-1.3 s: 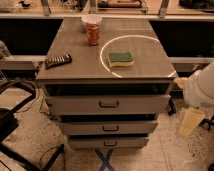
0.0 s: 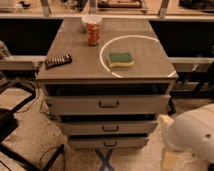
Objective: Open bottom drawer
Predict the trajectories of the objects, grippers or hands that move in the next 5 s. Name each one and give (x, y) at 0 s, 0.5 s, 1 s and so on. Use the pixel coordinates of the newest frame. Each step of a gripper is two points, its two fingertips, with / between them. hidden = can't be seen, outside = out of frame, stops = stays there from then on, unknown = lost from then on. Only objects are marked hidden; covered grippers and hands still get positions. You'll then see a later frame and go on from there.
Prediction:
white robot gripper with yellow fingers: (160, 116)/(165, 170) (150, 124)/(153, 170) (140, 130)/(142, 170) (136, 134)/(138, 170) (132, 138)/(135, 170) (128, 139)/(132, 170) (122, 140)/(127, 170) (116, 141)/(121, 170) (111, 142)/(117, 170) (108, 144)/(113, 170) (106, 146)/(112, 170)

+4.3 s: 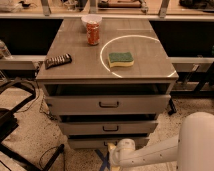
gray drawer with black handle: (109, 142) (109, 142) (109, 142) (109, 142) (109, 142) (109, 143) (109, 147) (109, 148) (109, 150) stops
white robot gripper with yellow fingers: (109, 144)/(114, 170) (106, 145)/(112, 170) (107, 145)/(112, 170) (108, 144)/(112, 170) (108, 141)/(110, 170) (108, 145)/(109, 155) (107, 153)/(108, 157) (107, 156)/(108, 160) (107, 160)/(108, 163) (111, 162)/(112, 165) (116, 164)/(116, 167)

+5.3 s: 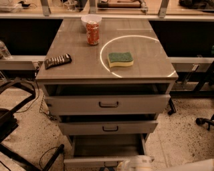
white robot gripper with yellow fingers: (118, 165)/(119, 168) (126, 160)/(126, 163) (128, 153)/(128, 156) (126, 149)/(127, 152) (124, 146)/(125, 148) (123, 143)/(123, 146) (126, 142)/(127, 144) (130, 142)/(130, 144) (132, 144)/(132, 146) (133, 150)/(134, 153) (133, 156)/(134, 158)

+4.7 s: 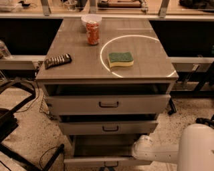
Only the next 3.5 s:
gray drawer with black handle: (109, 151) (109, 153) (109, 156) (109, 156) (109, 157) (109, 159) (109, 161) (109, 161)
white robot gripper with yellow fingers: (133, 153)/(134, 155) (133, 157)/(134, 159) (133, 162)/(134, 164) (134, 163)/(136, 165) (135, 165)/(137, 166) (137, 169)/(139, 170) (140, 170)/(142, 170) (139, 170)/(142, 170)

